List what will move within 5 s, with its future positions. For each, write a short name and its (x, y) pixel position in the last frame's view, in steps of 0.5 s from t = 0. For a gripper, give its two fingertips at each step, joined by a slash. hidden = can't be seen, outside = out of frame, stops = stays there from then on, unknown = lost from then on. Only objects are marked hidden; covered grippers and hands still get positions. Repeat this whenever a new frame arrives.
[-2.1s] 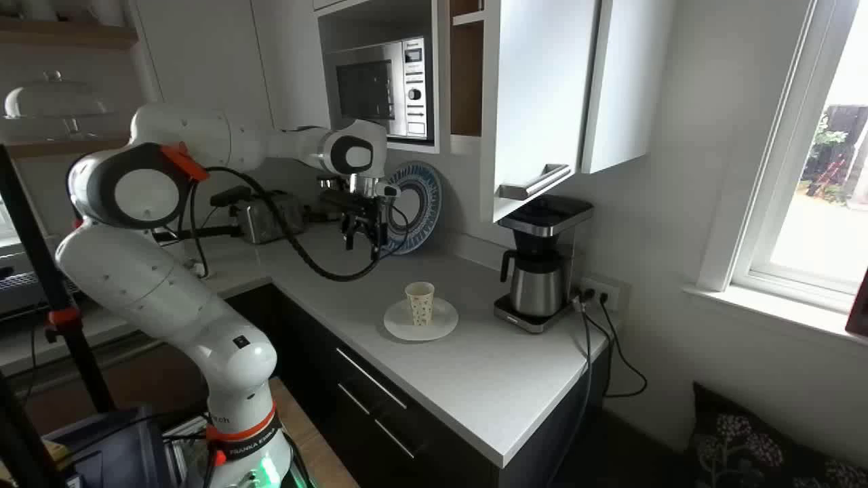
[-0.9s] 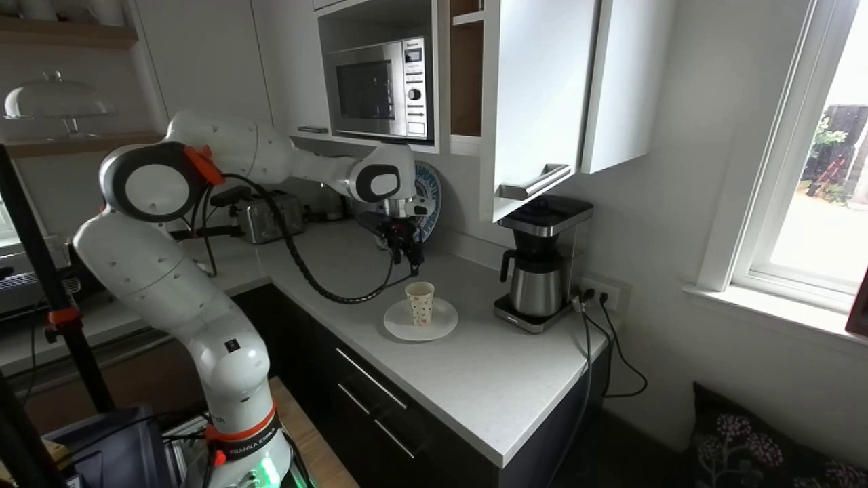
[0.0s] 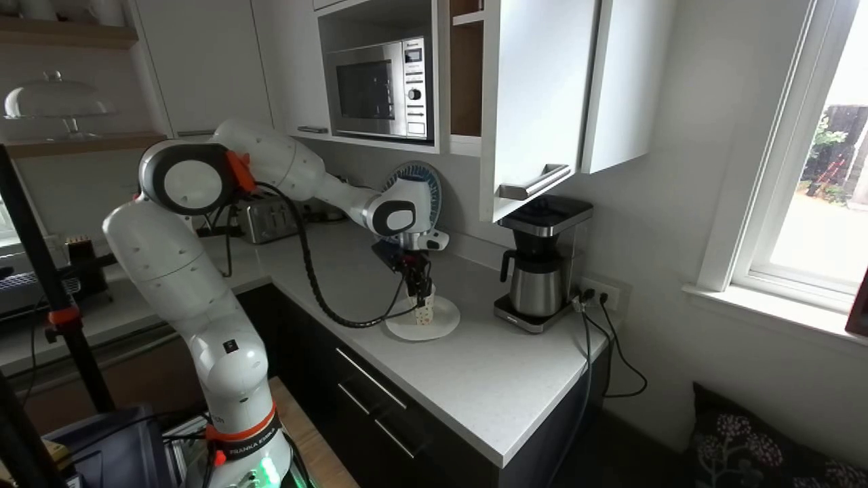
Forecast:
polka-dot paper cup: (423, 302) (433, 296) (433, 296) (432, 296) (432, 297) (440, 299) (448, 301) (457, 313) (467, 341) (471, 359) (472, 366)
gripper: (422, 307)/(413, 298) (426, 309)/(415, 297) (430, 302)/(418, 286) (435, 300)/(426, 282) (432, 307)/(427, 296) (430, 301)/(430, 300) (441, 293)/(440, 292) (457, 319)/(457, 318) (464, 350)/(465, 348) (469, 366)/(469, 364) (476, 348)/(478, 329)

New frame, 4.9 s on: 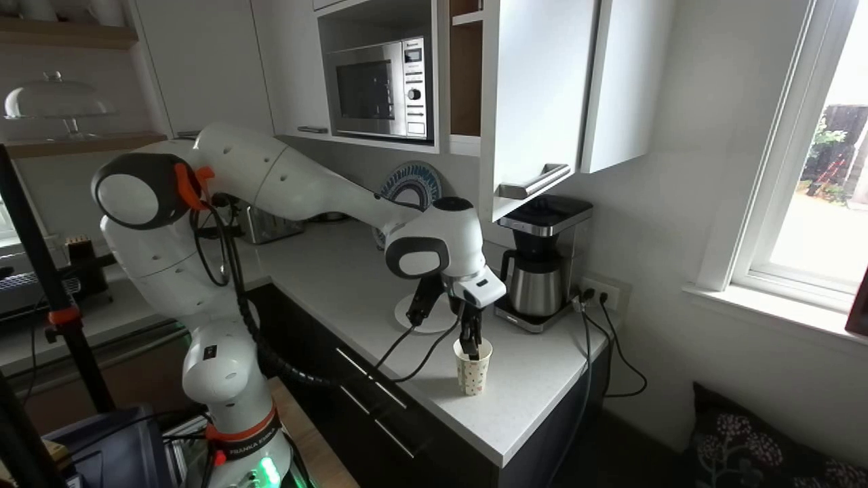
gripper: (475, 360)/(477, 346) (461, 307)/(461, 282) (438, 297)/(435, 271) (434, 310)/(431, 284) (434, 309)/(431, 283) (438, 323)/(435, 296) (446, 332)/(439, 305) (446, 334)/(440, 307) (444, 334)/(440, 312) (442, 327)/(441, 322) (442, 325)/(442, 324)

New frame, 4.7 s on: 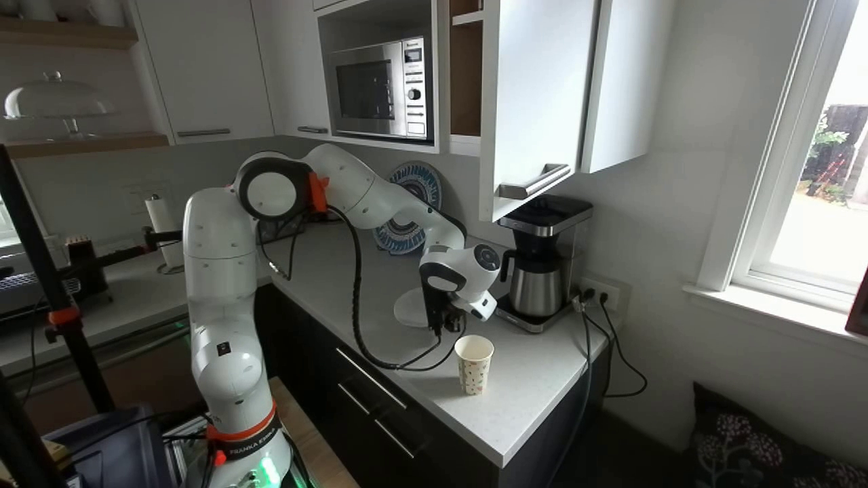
white plate: (429, 308) (429, 302) (430, 296) (427, 288) (426, 280) (424, 268) (423, 250) (422, 240) (422, 232) (423, 205) (422, 166)
gripper: (442, 325)/(442, 325) (443, 323)/(443, 322) (444, 297)/(444, 296) (438, 280)/(438, 280) (434, 269)/(433, 268) (428, 252)/(428, 252) (421, 228)/(421, 228) (417, 217)/(416, 217) (419, 213)/(418, 213) (409, 177)/(409, 177) (403, 133)/(403, 134)

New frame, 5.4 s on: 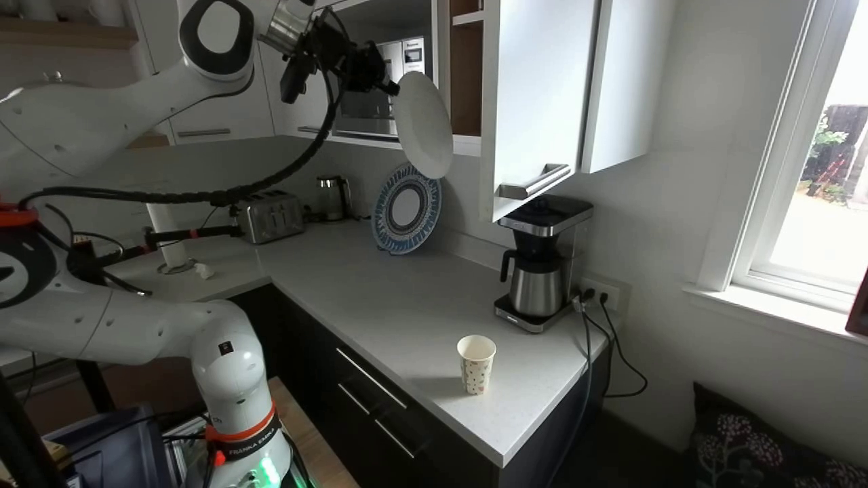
white plate: (423, 125) (439, 93) (450, 87) (455, 87) (460, 88) (463, 88) (465, 87) (467, 81) (469, 80) (474, 84) (477, 86)
gripper: (401, 93)/(400, 94) (416, 66)/(416, 66) (429, 65)/(429, 66) (435, 68)/(435, 68) (441, 76)/(440, 76) (439, 76)/(439, 76) (443, 75)/(442, 75) (447, 79)/(447, 79) (448, 79)/(446, 80) (462, 75)/(446, 80) (472, 72)/(444, 81)

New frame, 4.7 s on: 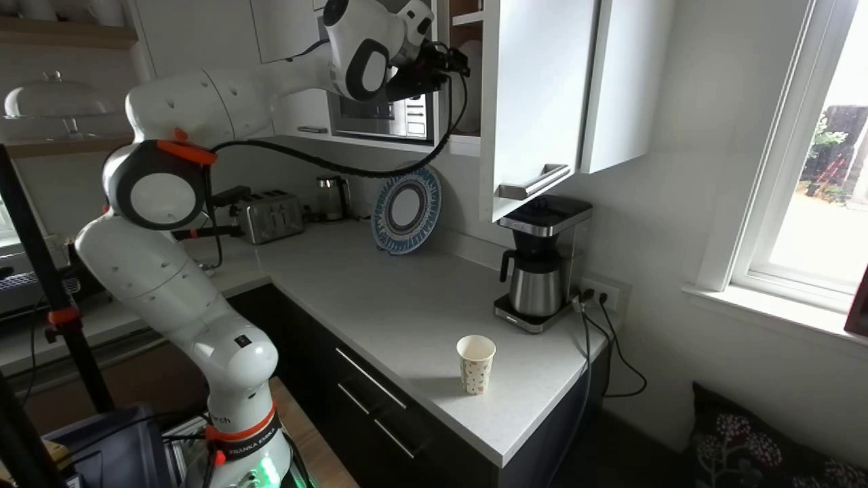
gripper: (469, 73)/(446, 80) (468, 74)/(444, 82) (454, 79)/(445, 82) stops

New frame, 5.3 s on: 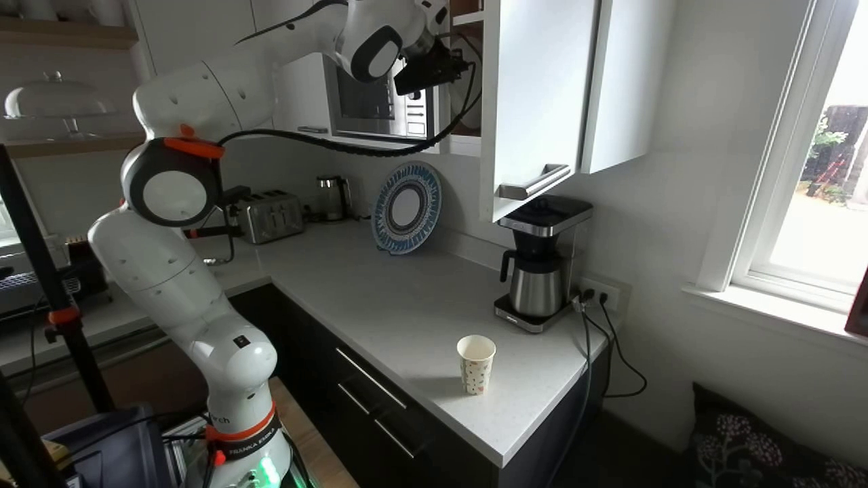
gripper: (453, 81)/(453, 81) (466, 96)/(466, 96) (463, 99)/(463, 99) (463, 87)/(462, 87) (464, 83)/(462, 83) (474, 78)/(454, 81) (451, 71)/(419, 75) (438, 64)/(407, 73) (430, 91)/(403, 99) (419, 147)/(402, 144) (416, 153)/(401, 149)

